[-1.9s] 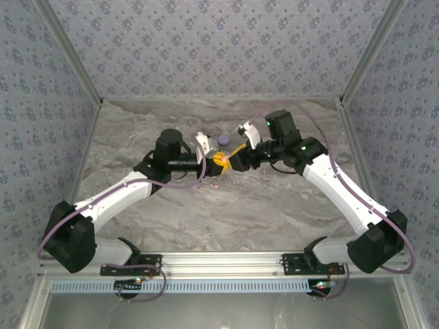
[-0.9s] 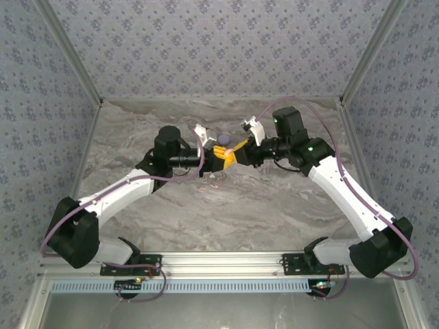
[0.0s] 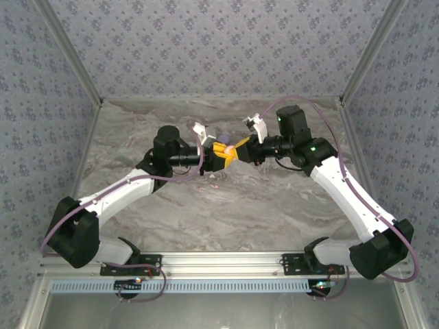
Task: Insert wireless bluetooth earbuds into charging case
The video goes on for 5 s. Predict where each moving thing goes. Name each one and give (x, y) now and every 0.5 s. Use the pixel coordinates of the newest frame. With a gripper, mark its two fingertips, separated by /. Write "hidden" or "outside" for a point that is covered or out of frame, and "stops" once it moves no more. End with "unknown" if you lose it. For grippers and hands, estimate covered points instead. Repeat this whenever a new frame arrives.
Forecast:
pink charging case: (230, 151) (230, 150) (230, 151) (230, 154) (230, 158) (227, 156) (217, 156) (207, 159) (200, 160) stops
robot's left gripper: (231, 151)/(233, 157) (231, 151)/(233, 157) (232, 153)/(233, 158) (232, 155)/(233, 159) (231, 163)/(232, 167) (229, 156)/(230, 160) (216, 159)/(218, 163) (206, 161)/(208, 164) (200, 164)/(202, 167) stops
robot's right gripper: (232, 147)/(234, 144) (233, 146)/(234, 144) (232, 147)/(234, 145) (232, 149)/(234, 146) (232, 150)/(238, 144) (235, 146)/(245, 139) (239, 152)/(249, 149) (225, 174)/(231, 173) (210, 177)/(216, 175) (211, 183)/(216, 181) (217, 183)/(220, 182)

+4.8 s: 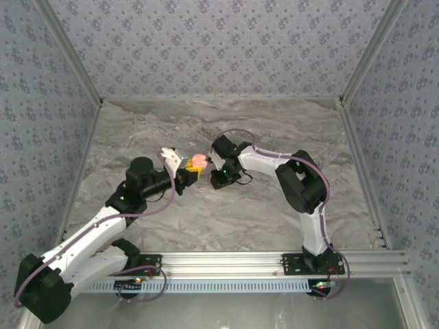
pink earbud: hidden hidden hidden hidden (242, 192) (244, 190) (243, 186) (240, 183) (237, 180) stops
robot's right gripper: (214, 184)/(217, 182) (230, 184)/(232, 182) (238, 182)/(244, 179) (233, 186)/(236, 184) (238, 188)/(241, 187) (244, 185)/(246, 184) (242, 180)/(244, 179) (239, 174)/(241, 173) (235, 171)/(241, 169) (227, 170)/(235, 168) (228, 172)/(236, 171)

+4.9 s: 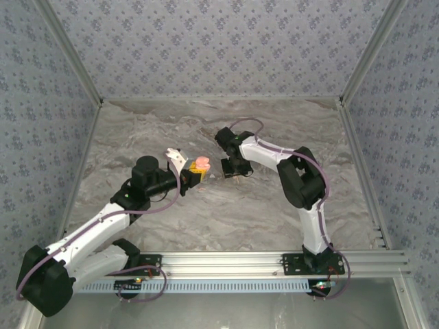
pink charging case: (202, 163) (202, 163) (202, 163) (203, 163) (206, 163) (210, 161) (214, 160) (216, 159) (218, 157) (221, 156) (220, 151)
robot's left gripper: (202, 167)/(204, 170) (202, 167)/(204, 170) (202, 167)/(204, 170) (202, 167)/(204, 170) (206, 166)/(209, 169) (211, 165)/(214, 167) (215, 164)/(217, 166) (217, 163)/(220, 165) (218, 160)/(221, 162) (222, 159)/(224, 161) (223, 155)/(225, 157)
robot's right gripper: (228, 172)/(236, 171) (230, 173)/(237, 172) (231, 174)/(237, 172) (233, 173)/(237, 172) (237, 173)/(242, 172) (238, 163)/(242, 163) (237, 157)/(241, 157) (234, 147)/(238, 146) (227, 141)/(231, 140) (221, 138)/(225, 136) (219, 137)/(224, 135)

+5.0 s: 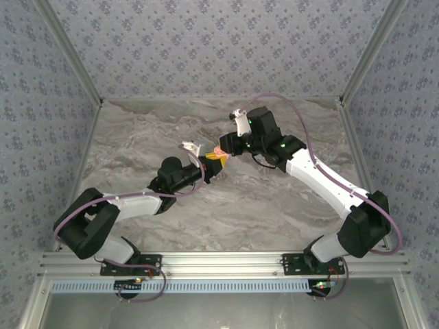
pink charging case: (220, 151) (220, 150) (220, 149) (220, 147) (220, 148) (220, 149) (218, 150) (205, 150) (194, 151) (188, 151) (187, 151)
pink earbud: hidden hidden hidden hidden hidden hidden hidden (206, 150) (197, 151) (192, 151) (191, 151)
robot's left gripper: (223, 155)/(225, 156) (223, 151)/(225, 152) (223, 150)/(225, 152) (223, 151)/(225, 152) (225, 152)/(227, 153) (224, 153)/(227, 154) (221, 154)/(224, 156) (206, 154)/(209, 156) (193, 155)/(196, 157) (188, 155)/(192, 157) (187, 155)/(191, 157)
robot's right gripper: (219, 137)/(224, 135) (219, 137)/(223, 135) (219, 138)/(223, 136) (219, 139)/(224, 138) (219, 140)/(225, 138) (222, 142)/(229, 140) (222, 141)/(232, 137) (239, 144)/(250, 141) (226, 172)/(234, 168) (206, 180)/(211, 176) (202, 185)/(207, 181)

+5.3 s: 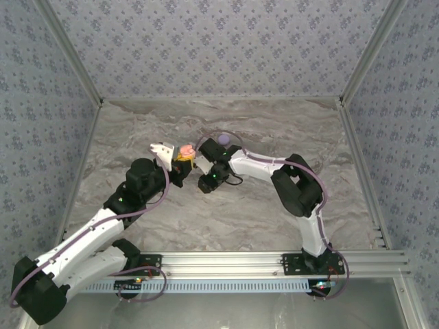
robot's right gripper: (201, 186)/(205, 182) (200, 187)/(204, 183) (200, 187)/(204, 184) (210, 184)/(212, 182) (223, 184)/(226, 181) (196, 182)/(204, 175) (194, 184)/(201, 178) (202, 180)/(205, 178) (233, 173)/(237, 171) stops

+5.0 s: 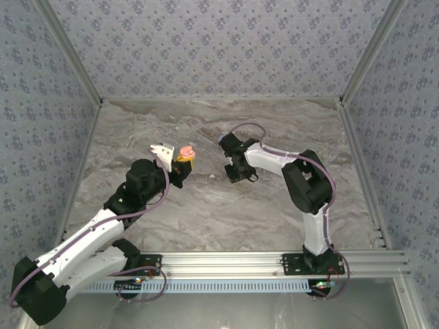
pink charging case: (187, 151) (190, 153) (193, 154) (198, 155) (206, 158) (214, 158) (221, 152) (225, 150) stops
pink earbud: (191, 152) (194, 153) (196, 154) (201, 156) (210, 159) (218, 158) hidden hidden hidden hidden hidden
robot's left gripper: (187, 156)/(191, 158) (187, 156)/(191, 158) (188, 157)/(192, 158) (201, 161)/(204, 163) (207, 163)/(210, 165) (215, 161)/(218, 163) (223, 158)/(226, 160) (228, 154)/(231, 156) stops
robot's right gripper: (234, 175)/(239, 173) (233, 175)/(239, 173) (235, 174)/(238, 173) (236, 171)/(239, 170) (240, 159)/(244, 159) (238, 147)/(241, 146) (229, 143)/(232, 141) (224, 142)/(228, 140) stops

